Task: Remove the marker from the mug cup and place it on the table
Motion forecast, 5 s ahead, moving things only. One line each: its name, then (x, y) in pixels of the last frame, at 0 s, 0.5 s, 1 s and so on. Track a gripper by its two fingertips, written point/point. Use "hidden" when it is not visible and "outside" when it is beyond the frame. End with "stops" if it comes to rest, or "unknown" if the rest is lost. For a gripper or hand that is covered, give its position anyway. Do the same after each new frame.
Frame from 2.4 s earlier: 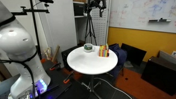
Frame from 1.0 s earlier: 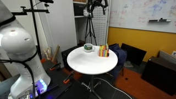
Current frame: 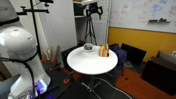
gripper: (100, 19)/(92, 21) (96, 21)/(88, 21) (94, 24)/(86, 24) (92, 28)/(85, 28) (92, 30)/(85, 29) (92, 31)/(85, 31) (91, 34)/(85, 33) (89, 36)/(82, 35) (89, 38)/(83, 36) (90, 40)/(85, 38) (90, 40)/(85, 38)

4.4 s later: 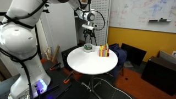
gripper: (90, 40)/(85, 37) (90, 40)/(85, 38) (90, 40)/(85, 38) (90, 42)/(85, 40) (90, 44)/(85, 42) (90, 45)/(85, 43) (90, 46)/(86, 44) (90, 47)/(86, 45) (89, 47)/(85, 45) (88, 47)/(85, 45) (87, 47)/(86, 46)

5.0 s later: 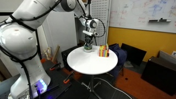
green marker: (88, 48) (88, 47) (88, 46) (88, 45) (87, 45) (87, 44) (86, 43) (86, 43) (86, 43) (86, 44) (86, 46)
gripper: (87, 47)/(86, 46) (87, 47)/(87, 46) (87, 46)/(87, 45) (87, 45)/(86, 45) (86, 44)/(86, 44) (86, 44)/(85, 44) (85, 44)/(84, 43) (84, 44)/(83, 43) (84, 44)/(83, 43) (84, 44)/(83, 44) (83, 47)/(82, 46)

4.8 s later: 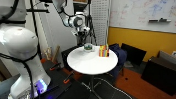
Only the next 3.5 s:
green marker: (86, 45) (86, 47) (87, 50) (88, 52) (87, 56) stops
gripper: (83, 46)/(83, 45) (83, 48)/(83, 47) (85, 50)/(84, 49) (86, 50)/(86, 49) (86, 50)/(86, 47) (86, 50)/(86, 46) (87, 49)/(85, 45) (87, 49)/(84, 45)

